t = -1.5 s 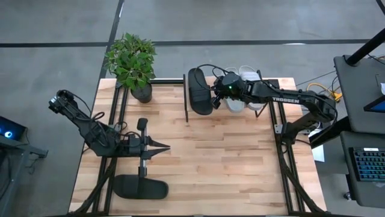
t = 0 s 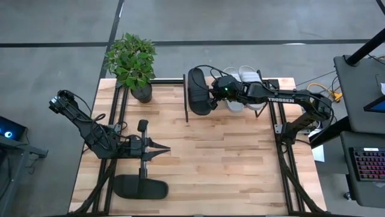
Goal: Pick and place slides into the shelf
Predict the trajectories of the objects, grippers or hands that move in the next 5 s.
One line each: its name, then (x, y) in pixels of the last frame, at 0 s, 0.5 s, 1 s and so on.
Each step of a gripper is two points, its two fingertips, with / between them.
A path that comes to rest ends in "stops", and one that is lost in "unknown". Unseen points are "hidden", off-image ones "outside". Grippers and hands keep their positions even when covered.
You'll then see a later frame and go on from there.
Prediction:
robot's right gripper: (209, 91)/(209, 91) (208, 91)/(208, 91) (212, 89)/(212, 89) (209, 87)/(209, 87) (206, 89)/(206, 89) (206, 89)/(206, 89) (210, 88)/(210, 88) (217, 87)/(217, 87) (219, 89)/(219, 89) (220, 88)/(220, 88) (213, 93)/(213, 93)

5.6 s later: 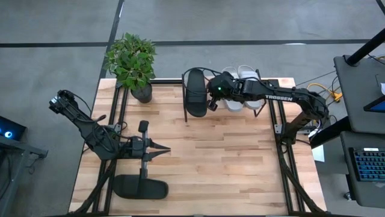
robot's right gripper: (209, 89)/(209, 89) (209, 87)/(209, 87) (206, 89)/(206, 89) (203, 88)/(203, 88) (208, 79)/(208, 79) (209, 74)/(209, 74) (206, 74)/(206, 74) (205, 68)/(205, 68) (209, 72)/(209, 72) (205, 73)/(205, 73) (205, 75)/(205, 75)

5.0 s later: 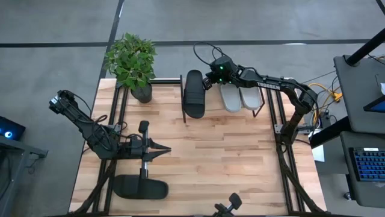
robot's left gripper: (171, 149)/(171, 150) (171, 149)/(171, 150) (171, 149)/(171, 150) (171, 150)/(171, 150) (171, 150)/(171, 150) (172, 150)/(172, 150) (171, 151)/(171, 151) (167, 157)/(167, 157) (166, 158)/(166, 158) (164, 160)/(164, 161) (147, 166)/(150, 171)
robot's right gripper: (205, 75)/(205, 75) (202, 79)/(202, 79) (199, 80)/(199, 80) (198, 79)/(198, 79) (197, 77)/(197, 77) (194, 74)/(194, 74) (195, 88)/(195, 88) (219, 120)/(219, 120) (214, 138)/(214, 138) (212, 140)/(212, 140) (212, 140)/(212, 140)

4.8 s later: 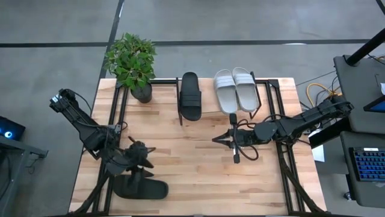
black slide sandal: (140, 187) (140, 187) (140, 187) (140, 187) (140, 187) (139, 190) (145, 190) (160, 175) (173, 166) (181, 163) (185, 158)
robot's left gripper: (154, 168)/(154, 175) (142, 168)/(146, 172) (139, 185)/(145, 189) (136, 183)/(142, 187) (133, 180)/(139, 184) (127, 178)/(132, 182) (134, 182)/(134, 182) (160, 164)/(161, 164) (175, 151)/(175, 151) (185, 149)/(185, 149) (192, 147)/(192, 147)
robot's right gripper: (212, 140)/(212, 140) (212, 140)/(212, 140) (212, 139)/(212, 139) (212, 139)/(212, 139) (211, 139)/(211, 139) (211, 139)/(211, 139) (211, 139)/(211, 139) (216, 130)/(216, 130) (219, 138)/(219, 138) (221, 140)/(221, 140) (226, 141)/(226, 141)

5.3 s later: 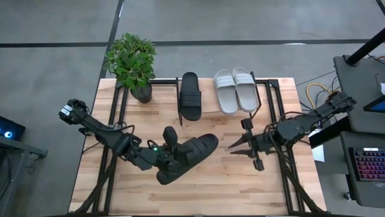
black slide sandal: (187, 159) (184, 169) (185, 172) (185, 172) (184, 172) (184, 172) (183, 172) (181, 157) (189, 133) (204, 103) (210, 92)
robot's left gripper: (193, 150)/(193, 150) (190, 160)/(190, 160) (191, 162)/(191, 162) (191, 162)/(191, 162) (191, 162)/(191, 162) (191, 162)/(191, 162) (189, 158)/(189, 160) (177, 128)/(179, 141) (160, 118)/(165, 132) (152, 114)/(160, 126) (148, 115)/(157, 126)
robot's right gripper: (229, 152)/(228, 149) (229, 156)/(226, 145) (220, 156)/(217, 144) (211, 163)/(206, 153) (213, 162)/(210, 154) (212, 164)/(211, 162) (210, 161)/(209, 159) (210, 152)/(209, 150) (213, 139)/(212, 137) (217, 121)/(218, 120) (217, 115)/(218, 114)

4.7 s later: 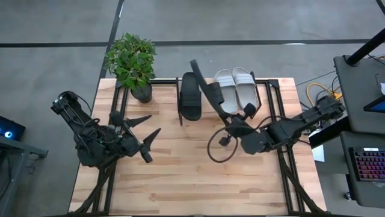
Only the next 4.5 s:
robot's left gripper: (152, 116)/(160, 128) (147, 118)/(156, 129) (146, 123)/(154, 134) (146, 123)/(154, 135) (147, 124)/(155, 135) (147, 124)/(155, 136) (149, 127)/(157, 138) stops
robot's right gripper: (220, 114)/(221, 113) (217, 114)/(218, 113) (216, 113)/(217, 112) (215, 111)/(217, 110) (212, 111)/(213, 110) (209, 112)/(210, 111) (210, 107)/(211, 106) (204, 110)/(205, 109) (206, 109)/(207, 108) (209, 106)/(211, 105)

